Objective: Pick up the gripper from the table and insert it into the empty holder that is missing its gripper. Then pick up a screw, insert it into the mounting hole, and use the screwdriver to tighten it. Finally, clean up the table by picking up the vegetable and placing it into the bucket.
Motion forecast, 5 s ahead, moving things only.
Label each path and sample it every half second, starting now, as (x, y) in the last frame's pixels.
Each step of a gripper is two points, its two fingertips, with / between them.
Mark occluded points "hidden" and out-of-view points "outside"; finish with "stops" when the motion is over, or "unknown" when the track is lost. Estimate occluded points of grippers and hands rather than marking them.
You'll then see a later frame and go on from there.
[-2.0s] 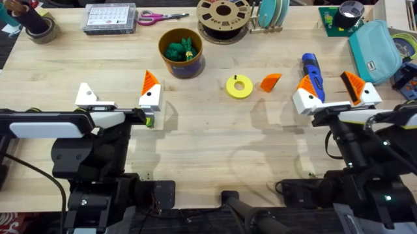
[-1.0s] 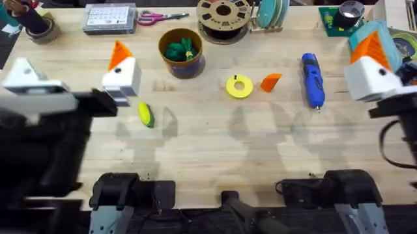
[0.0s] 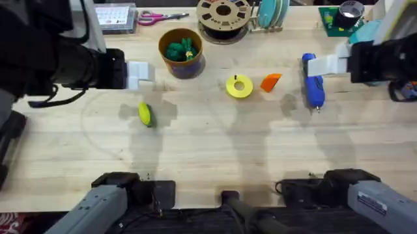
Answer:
left gripper: (91, 78)/(147, 75) (93, 81)/(149, 78) (93, 114)/(154, 98) (111, 120)/(163, 107) (128, 115)/(149, 113) (132, 113)/(145, 113) (119, 101)/(138, 100) (104, 87)/(129, 85) (82, 74)/(124, 70) (51, 61)/(141, 53) (72, 27)/(155, 35)

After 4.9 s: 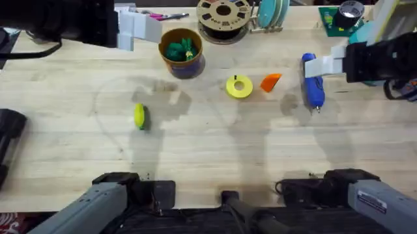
left gripper: (72, 29)/(155, 36) (73, 19)/(156, 27) (76, 16)/(159, 20) (82, 16)/(163, 26) (91, 35)/(169, 52) (102, 57)/(177, 74) (115, 61)/(188, 83) (149, 72)/(209, 119) (166, 84)/(215, 135) (174, 94)/(216, 143) (176, 98)/(216, 144)

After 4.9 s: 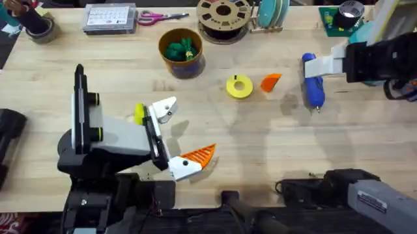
right gripper: (311, 72)/(358, 72) (311, 72)/(358, 72) (311, 72)/(358, 72) (311, 72)/(358, 72) (311, 74)/(358, 73) (323, 69)/(365, 70) (304, 70)/(332, 67) (292, 73)/(311, 73) (280, 76)/(290, 78) (273, 79)/(281, 82) (267, 83)/(275, 85)

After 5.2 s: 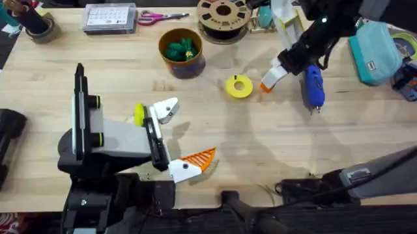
orange replacement gripper finger: (269, 83) (271, 76) (274, 69) (276, 62) (261, 46) (245, 30) (231, 21) (223, 41) (215, 61) (209, 79) (205, 92)
right gripper: (265, 85)/(272, 86) (268, 78)/(275, 79) (271, 70)/(277, 72) (274, 62)/(279, 66) (258, 45)/(263, 49) (243, 29)/(246, 33) (230, 19)/(232, 23) (225, 38)/(227, 43) (219, 57)/(222, 62) (215, 75)/(218, 80) (213, 89)/(215, 95)

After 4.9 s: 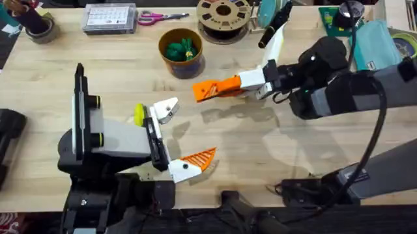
orange replacement gripper finger: (207, 90) (201, 101) (197, 107) (197, 108) (194, 112) (190, 112) (189, 113) (186, 116) stops
right gripper: (214, 87)/(216, 93) (208, 98)/(211, 104) (205, 105)/(208, 110) (206, 105)/(208, 110) (203, 109)/(205, 114) (200, 109)/(202, 115) (198, 109)/(201, 116) (195, 112)/(198, 118) stops

